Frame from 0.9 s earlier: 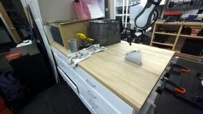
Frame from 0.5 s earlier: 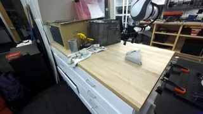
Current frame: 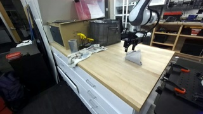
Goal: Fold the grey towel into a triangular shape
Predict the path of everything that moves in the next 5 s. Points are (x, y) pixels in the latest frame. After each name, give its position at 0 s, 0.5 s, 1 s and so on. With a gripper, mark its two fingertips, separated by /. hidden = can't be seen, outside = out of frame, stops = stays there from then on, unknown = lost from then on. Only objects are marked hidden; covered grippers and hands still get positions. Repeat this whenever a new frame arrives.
gripper: (133, 50)/(126, 52) (134, 57)/(131, 58) (138, 60)/(138, 60) (138, 62)/(138, 62) (133, 56)/(133, 56) (131, 49)/(131, 49) (131, 42)/(129, 42) (133, 42)/(127, 43) (134, 42)/(127, 43) (136, 40)/(129, 42) (137, 34)/(131, 36)

